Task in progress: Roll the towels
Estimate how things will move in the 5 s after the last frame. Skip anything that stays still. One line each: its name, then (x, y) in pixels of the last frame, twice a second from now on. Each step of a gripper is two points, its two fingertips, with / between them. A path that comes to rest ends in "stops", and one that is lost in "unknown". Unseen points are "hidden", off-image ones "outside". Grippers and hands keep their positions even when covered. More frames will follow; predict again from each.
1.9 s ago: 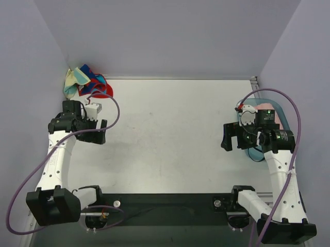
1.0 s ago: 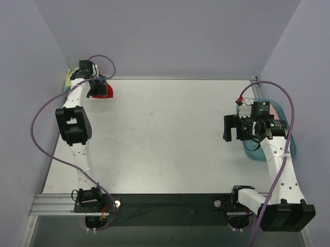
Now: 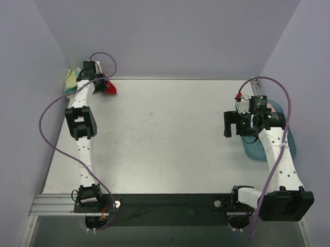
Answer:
red and blue patterned towel: (101, 83) (126, 93) (151, 102) (177, 112) (171, 130) (162, 144) (162, 144) (162, 143) (161, 143) (162, 143) (169, 137)
robot's left gripper: (106, 89)/(106, 89) (108, 36)/(108, 36) (147, 75)/(147, 75) (168, 72)/(168, 72) (129, 135)/(133, 138) (117, 137)/(122, 143) (117, 140)/(121, 148) (118, 137)/(122, 146) (127, 161)/(127, 171) (131, 158)/(131, 163) (123, 137)/(123, 137)
robot's right gripper: (224, 134)/(245, 132) (224, 134)/(245, 131) (223, 131)/(244, 128) (224, 129)/(244, 127) (218, 134)/(235, 130) (211, 162)/(218, 156) (205, 168)/(209, 161) (204, 167)/(205, 165) (202, 159)/(203, 158) (204, 160)/(205, 158) (213, 139)/(214, 138)

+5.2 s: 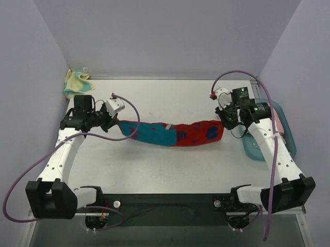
red and blue patterned towel: (173, 134) (172, 136) (167, 148) (166, 139) (166, 139) (168, 144) stops
robot's left gripper: (119, 121)/(119, 121) (110, 132)/(110, 132) (114, 126)/(114, 126) (118, 123)/(118, 123) (116, 127)/(116, 127) (120, 149)/(120, 149) (120, 150)/(120, 150) (120, 146)/(120, 146) (121, 156)/(121, 156) (120, 150)/(123, 154) (122, 147)/(126, 151)
robot's right gripper: (223, 125)/(224, 124) (239, 133)/(241, 132) (223, 128)/(224, 127) (210, 121)/(211, 121) (214, 124)/(215, 123) (216, 140)/(217, 139) (216, 143)/(217, 142) (217, 141)/(218, 140) (217, 147)/(219, 146) (218, 144)/(221, 141) (211, 148)/(214, 146)

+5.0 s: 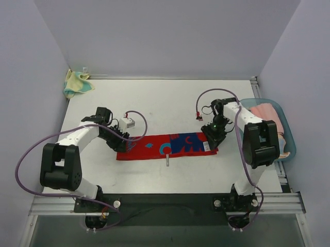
red and blue patterned towel: (168, 146) (168, 146) (167, 144) (167, 144) (167, 144) (168, 143) (169, 143) (165, 144) (162, 144) stops
robot's left gripper: (122, 147)/(126, 151) (124, 149)/(127, 154) (123, 149)/(126, 153) (122, 144)/(129, 152) (122, 144)/(129, 151) (122, 143)/(129, 151) (128, 147)/(134, 151) (134, 148)/(136, 149) stops
robot's right gripper: (211, 149)/(214, 148) (211, 154)/(215, 153) (212, 145)/(217, 143) (211, 137)/(217, 136) (211, 141)/(216, 141) (215, 139)/(216, 139) (210, 130)/(211, 129) (187, 132)/(188, 132) (170, 140)/(171, 139) (164, 142)/(165, 142) (163, 144)/(168, 143)

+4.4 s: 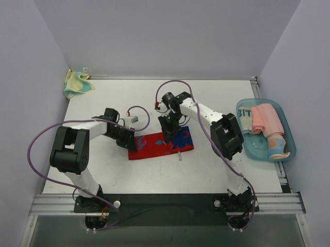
red and blue patterned towel: (161, 144) (161, 144) (160, 144) (160, 144) (159, 144) (159, 144) (160, 145) (153, 134) stops
robot's left gripper: (135, 149)/(137, 150) (134, 149)/(137, 150) (134, 148)/(137, 149) (134, 148)/(136, 149) (136, 130)/(137, 131) (135, 126)/(139, 128) (139, 133)/(142, 133) (143, 114)/(148, 116) (141, 117)/(145, 119) (145, 122)/(148, 123) (145, 123)/(148, 123)
robot's right gripper: (165, 142)/(166, 141) (163, 145)/(166, 144) (178, 127)/(182, 127) (184, 132)/(187, 131) (189, 152)/(192, 151) (186, 141)/(189, 140) (185, 156)/(186, 156) (180, 152)/(182, 152) (166, 127)/(171, 126) (164, 131)/(169, 131) (160, 134)/(165, 134)

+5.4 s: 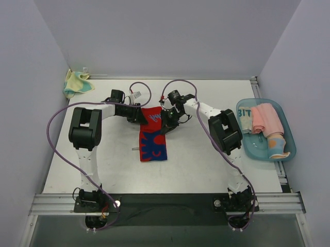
red and blue patterned towel: (153, 134) (153, 134) (153, 134) (153, 134) (153, 134) (153, 135) (153, 146) stops
robot's left gripper: (145, 123)/(148, 123) (145, 123)/(148, 123) (145, 122)/(149, 122) (133, 115)/(138, 123) (147, 157)/(146, 166) (149, 159)/(149, 160) (149, 171)/(149, 171) (150, 158)/(150, 158) (146, 149)/(146, 149) stops
robot's right gripper: (161, 134)/(162, 134) (163, 134)/(164, 134) (162, 133)/(164, 133) (163, 126)/(167, 125) (156, 146)/(159, 146) (157, 148)/(160, 149) (157, 140)/(160, 140) (157, 150)/(160, 149) (157, 149)/(161, 148) (165, 136)/(170, 136) (161, 153)/(164, 153)

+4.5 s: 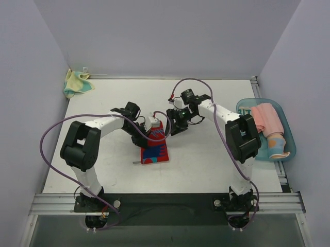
robot's left gripper: (147, 148)/(147, 148) (147, 148)/(147, 148) (142, 141)/(144, 150) (151, 155)/(151, 166) (150, 160)/(150, 160) (149, 158)/(149, 158) (149, 158)/(149, 158) (149, 158)/(149, 158) (146, 155)/(146, 156) (123, 132)/(124, 135) (144, 148)/(144, 158)
robot's right gripper: (165, 135)/(171, 135) (161, 152)/(165, 152) (161, 155)/(163, 155) (161, 155)/(163, 155) (167, 146)/(171, 146) (186, 130)/(192, 123) (164, 164)/(163, 148) (153, 159)/(152, 150) (152, 160)/(152, 157) (155, 157)/(156, 156) (156, 154)/(156, 154)

